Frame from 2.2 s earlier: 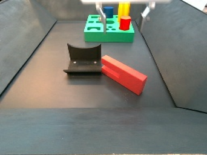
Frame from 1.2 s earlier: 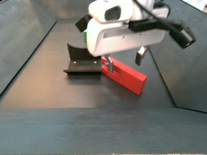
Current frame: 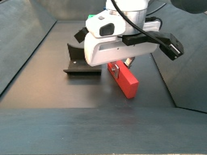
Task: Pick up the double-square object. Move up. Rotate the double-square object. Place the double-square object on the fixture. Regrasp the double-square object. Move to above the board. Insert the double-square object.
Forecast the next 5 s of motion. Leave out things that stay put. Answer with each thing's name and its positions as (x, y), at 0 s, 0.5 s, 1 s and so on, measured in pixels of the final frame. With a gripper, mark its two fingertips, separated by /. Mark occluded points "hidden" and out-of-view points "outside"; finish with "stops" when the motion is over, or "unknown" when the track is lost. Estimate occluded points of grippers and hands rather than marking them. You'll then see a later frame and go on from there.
red slotted double-square block: (123, 77) (125, 78) (128, 66) (131, 57) (134, 48) (134, 42) (133, 42) (134, 42) (135, 41) (136, 41) (137, 41)
gripper: (115, 77)/(125, 74) (117, 77)/(128, 74) (118, 65)/(130, 63) (127, 45)/(139, 43) (127, 43)/(140, 43) (127, 42)/(140, 44) (128, 41)/(140, 45) (129, 41)/(139, 45) (130, 40)/(137, 46) (132, 40)/(135, 46) (135, 40)/(132, 46)

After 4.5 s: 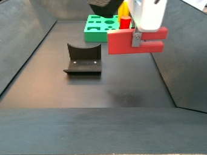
red slotted double-square block: (136, 41) (137, 41) (138, 42) (138, 43) (137, 46) (135, 52) (134, 58) (132, 67) (132, 69) stops
gripper: (132, 40)/(135, 46) (135, 40)/(132, 46) (137, 41)/(130, 45) (138, 41)/(128, 44) (139, 42)/(127, 43) (140, 45)/(127, 45) (137, 59)/(126, 59) (135, 68)/(124, 68) (135, 69)/(124, 69) (141, 69)/(117, 70) (144, 58)/(118, 59)

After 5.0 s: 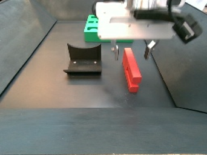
gripper: (144, 58)/(118, 59) (148, 44)/(120, 45) (146, 43)/(122, 48) (142, 41)/(125, 50) (138, 40)/(130, 52) (133, 39)/(135, 53) (129, 39)/(141, 52) (125, 40)/(145, 51) (122, 41)/(148, 50) (120, 43)/(149, 47) (120, 45)/(148, 46)

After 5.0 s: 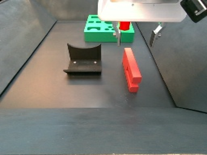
red slotted double-square block: (132, 70) (132, 70) (132, 70) (132, 69) (133, 65) (135, 54) (138, 39) (142, 22) (130, 17) (114, 17) (99, 18)
gripper: (120, 45)/(148, 46) (120, 57)/(146, 57) (119, 67)/(143, 67) (117, 74)/(141, 74) (124, 70)/(135, 70) (125, 59)/(137, 59) (127, 45)/(140, 46) (130, 28)/(144, 28) (119, 23)/(132, 24) (105, 22)/(117, 23) (94, 23)/(105, 24)

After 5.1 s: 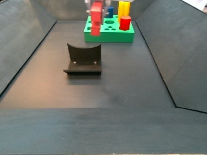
red slotted double-square block: (96, 18) (89, 16) (81, 15) (82, 15) (84, 29) (83, 44) stops
gripper: (91, 23)/(103, 24) (81, 16)/(93, 17) (76, 14)/(89, 15) (77, 14)/(89, 14) (79, 29)/(90, 29) (79, 47)/(89, 47) (78, 48)/(88, 48) (70, 42)/(94, 42) (67, 25)/(93, 25) (64, 5)/(91, 5) outside

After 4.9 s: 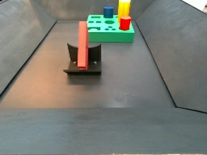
red slotted double-square block: (83, 45) (83, 45) (83, 45) (83, 45) (83, 45) (83, 45) (83, 45) (83, 45) (83, 44) (84, 37) (84, 20)
gripper: outside outside outside outside outside outside (69, 3)/(96, 1) (71, 24)/(96, 21) (73, 39)/(96, 37) (79, 31)/(90, 30) (80, 11)/(92, 11)

